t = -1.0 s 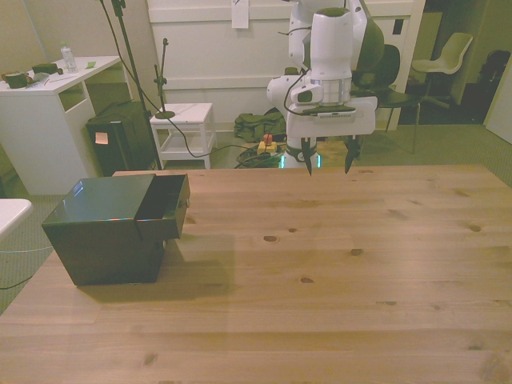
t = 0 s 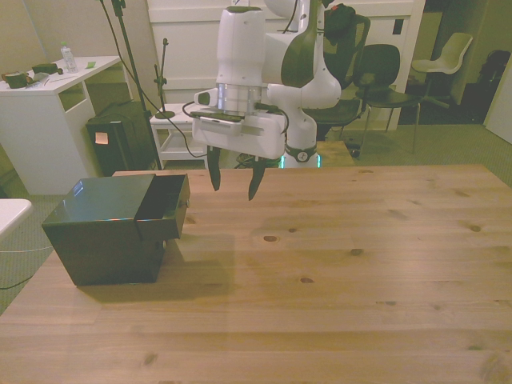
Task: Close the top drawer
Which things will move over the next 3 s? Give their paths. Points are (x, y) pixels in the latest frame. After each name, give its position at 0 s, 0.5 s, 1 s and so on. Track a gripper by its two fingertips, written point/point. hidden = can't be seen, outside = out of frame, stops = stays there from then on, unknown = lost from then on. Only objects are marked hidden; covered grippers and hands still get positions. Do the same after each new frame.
black top drawer: (144, 206) (144, 206) (144, 206) (142, 206) (133, 206) (113, 207) (109, 207)
gripper: (224, 186)/(256, 195) (205, 188)/(230, 203) (206, 197)/(221, 208) (201, 198)/(205, 202) (184, 193)/(184, 193) (165, 185)/(165, 185) (166, 188)/(166, 188)

